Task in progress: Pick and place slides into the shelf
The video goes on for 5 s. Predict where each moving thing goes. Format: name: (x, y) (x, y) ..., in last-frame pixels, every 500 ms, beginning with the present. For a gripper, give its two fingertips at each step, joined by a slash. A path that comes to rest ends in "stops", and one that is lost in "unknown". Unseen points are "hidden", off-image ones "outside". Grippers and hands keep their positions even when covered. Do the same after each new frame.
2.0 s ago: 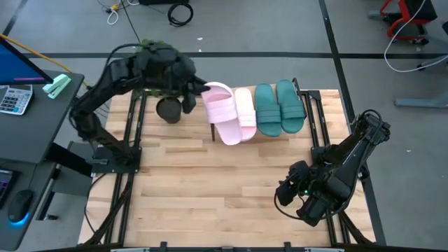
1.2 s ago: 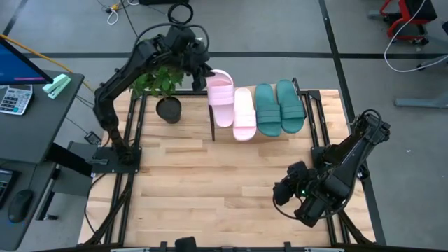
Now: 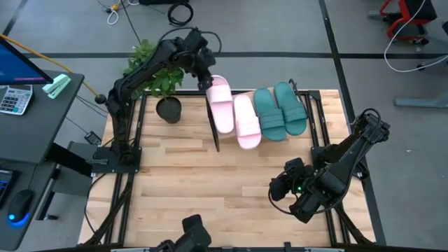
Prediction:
pink slide: (220, 104) (220, 116) (223, 118) (223, 119) (223, 120) (223, 122) stops
pink slide: (247, 122) (248, 128) (250, 130) stops
robot's left gripper: (213, 78)/(214, 79) (215, 93)/(216, 94) (217, 94)/(218, 95) (216, 95)/(216, 97) (216, 97)/(217, 98) (214, 98)/(216, 101) (212, 101)/(216, 107) (210, 99)/(214, 106) (210, 95)/(214, 104) (212, 81)/(215, 90) (218, 76)/(221, 86)
robot's right gripper: (272, 179)/(279, 175) (271, 176)/(278, 173) (270, 174)/(277, 171) (266, 176)/(273, 171) (261, 170)/(268, 165) stops

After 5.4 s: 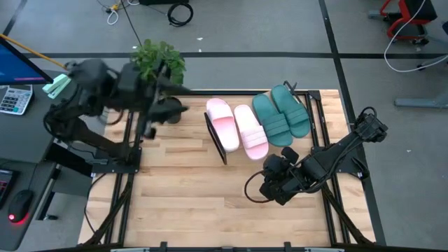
robot's left gripper: (197, 90)/(194, 105) (223, 135)/(222, 141) (181, 125)/(181, 125) (150, 114)/(150, 114) (141, 112)/(141, 113) (158, 128)/(158, 128) (162, 132)/(162, 133) stops
robot's right gripper: (262, 173)/(266, 165) (262, 171)/(266, 163) (263, 175)/(267, 167) (261, 173)/(265, 165) (253, 165)/(258, 158) (252, 163)/(258, 156) (252, 151)/(253, 150) (234, 123)/(234, 123) (267, 129)/(267, 129) (283, 132)/(283, 132) (285, 140)/(285, 140)

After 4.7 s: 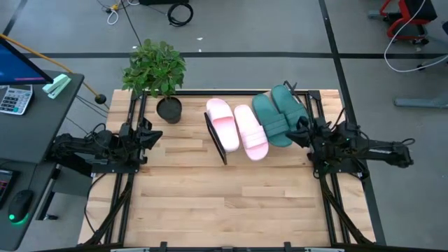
robot's right gripper: (285, 135)/(285, 135) (283, 142)/(283, 142) (285, 141)/(285, 141) (284, 145)/(284, 145) (281, 149)/(281, 148) stops

